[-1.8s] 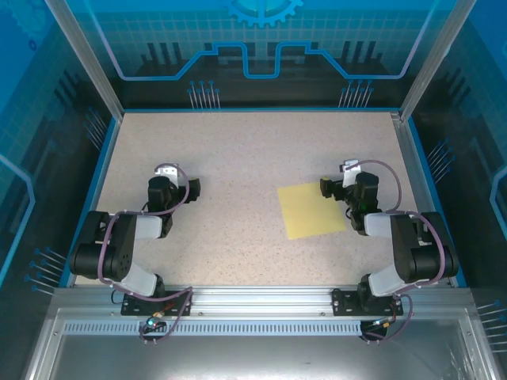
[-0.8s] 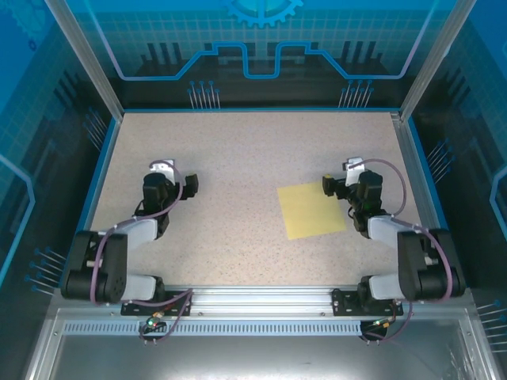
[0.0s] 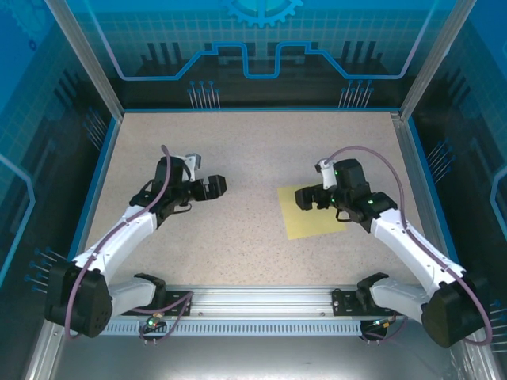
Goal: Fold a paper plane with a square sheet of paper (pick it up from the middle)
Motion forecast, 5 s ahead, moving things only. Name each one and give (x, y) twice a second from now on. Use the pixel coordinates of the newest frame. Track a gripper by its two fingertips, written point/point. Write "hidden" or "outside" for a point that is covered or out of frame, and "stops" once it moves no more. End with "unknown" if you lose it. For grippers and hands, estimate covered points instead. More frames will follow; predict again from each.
yellow square sheet of paper: (311, 209) (311, 209) (311, 209) (311, 209) (311, 209) (304, 211) (298, 213) (297, 213) (297, 213) (293, 211) (291, 210)
robot's left gripper: (201, 186)/(224, 183) (217, 199)/(237, 194) (220, 202)/(239, 198) (221, 203)/(240, 198) (221, 203)/(240, 198) (220, 205)/(240, 201) (219, 209)/(239, 204) (219, 208)/(239, 204) (217, 212)/(237, 208) stops
robot's right gripper: (299, 194)/(325, 187) (301, 213)/(328, 207) (302, 214)/(329, 209) (297, 209)/(322, 204) (296, 210)/(319, 205) (292, 209)/(310, 205) (279, 215)/(297, 210) (287, 208)/(308, 204) (286, 214)/(307, 210) (283, 212)/(301, 208) (283, 211)/(297, 208)

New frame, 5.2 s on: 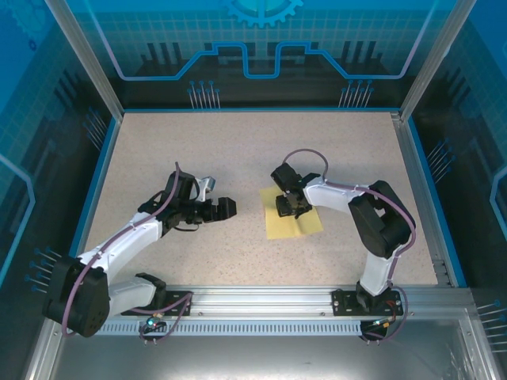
yellow square sheet of paper: (291, 210) (276, 210) (262, 210) (253, 215) (265, 217) (269, 222) (269, 222) (269, 222) (271, 222) (274, 223) (276, 225)
robot's left gripper: (216, 214)/(236, 210) (216, 215)/(236, 211) (207, 209)/(228, 205) (209, 205)/(228, 199) (232, 210)/(250, 205) (246, 216)/(262, 214) (255, 229)/(264, 229) (260, 229)/(266, 229) (261, 228)/(268, 229) (262, 229)/(270, 230) (259, 223)/(269, 223)
robot's right gripper: (284, 210)/(296, 208) (288, 208)/(294, 206) (264, 197)/(269, 196) (259, 215)/(263, 216) (271, 215)/(275, 217) (276, 221)/(281, 222) (275, 221)/(281, 222) (275, 221)/(283, 222) (278, 218)/(289, 219) (281, 220)/(289, 220) (284, 222)/(291, 222)

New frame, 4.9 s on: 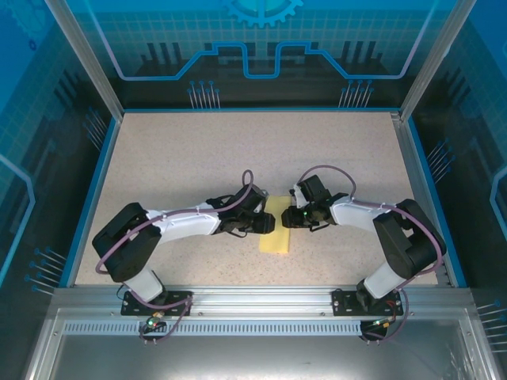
robot's left gripper: (261, 224)/(271, 225) (256, 220)/(266, 221) (254, 219)/(265, 220) (252, 218)/(263, 218) (251, 219)/(261, 219) (249, 218)/(259, 218) (249, 217)/(259, 217) (252, 217)/(262, 217) (259, 220)/(268, 219) (269, 219)/(276, 218) (268, 221)/(275, 220)

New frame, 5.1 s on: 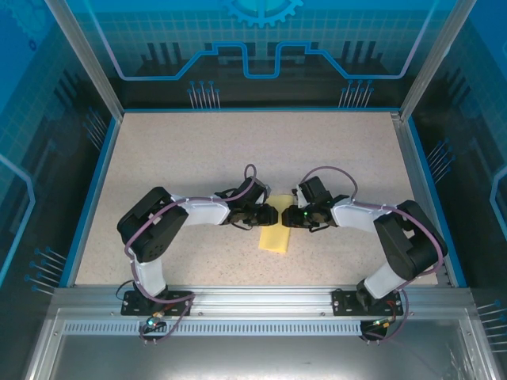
robot's right gripper: (284, 221)/(293, 221) (288, 215)/(295, 216) (284, 220)/(286, 221) (285, 222)/(287, 222) (285, 214)/(287, 215) (290, 216)/(293, 217) (290, 210)/(292, 210) (292, 208)/(293, 209) (297, 201)/(298, 202) (290, 199)/(291, 199) (288, 205)/(289, 205)

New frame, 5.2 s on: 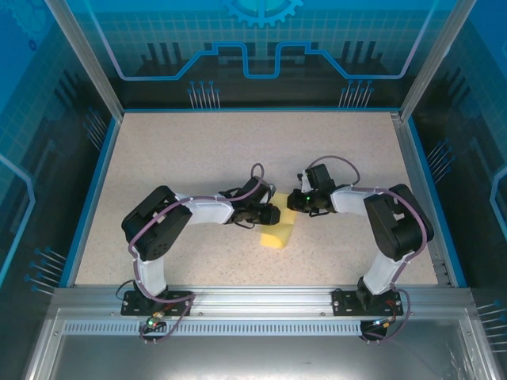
robot's right gripper: (289, 204)/(291, 204) (291, 200)/(293, 201) (292, 196)/(293, 197) (300, 188)/(301, 189) (285, 217)/(286, 218) (285, 223)/(287, 223) (284, 230)/(285, 230) (280, 227)/(282, 227) (280, 233)/(282, 233) (282, 242)/(284, 242) (277, 236)/(279, 236)

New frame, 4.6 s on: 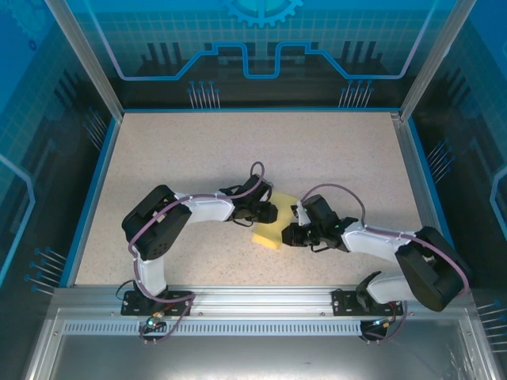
robot's left gripper: (266, 216)/(273, 217) (266, 216)/(273, 217) (266, 216)/(272, 217) (266, 216)/(272, 217) (266, 215)/(273, 216) (262, 219)/(270, 220) (256, 217)/(269, 218) (240, 234)/(256, 234) (244, 240)/(259, 238) (249, 234)/(265, 232) (245, 227)/(261, 225)
robot's right gripper: (282, 238)/(283, 238) (276, 238)/(278, 238) (273, 242)/(274, 242) (267, 251)/(268, 251) (276, 239)/(278, 239) (290, 219)/(293, 219) (284, 212)/(288, 213) (284, 214)/(287, 214) (285, 214)/(287, 214) (284, 213)/(288, 213) (277, 236)/(281, 236)

